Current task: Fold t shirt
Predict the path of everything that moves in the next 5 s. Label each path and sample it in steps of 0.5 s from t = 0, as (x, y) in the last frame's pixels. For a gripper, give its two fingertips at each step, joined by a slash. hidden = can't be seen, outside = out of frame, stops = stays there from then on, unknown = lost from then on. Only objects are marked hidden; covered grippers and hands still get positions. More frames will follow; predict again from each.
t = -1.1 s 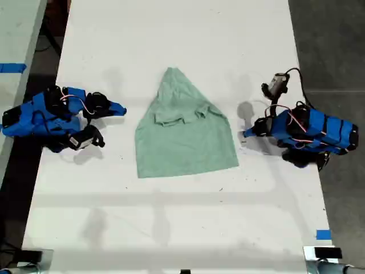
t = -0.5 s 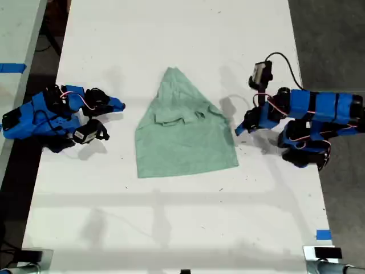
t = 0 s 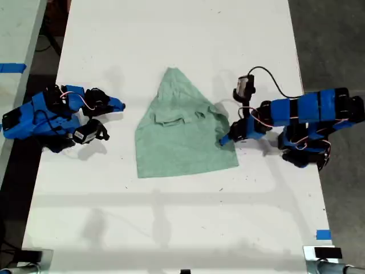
robot's right gripper: (235, 139)/(225, 139) (233, 142)/(231, 142) (230, 133)/(229, 133) (194, 139)/(193, 140) (196, 140)/(193, 141) (236, 133)/(233, 133) (244, 137)/(243, 137) stops

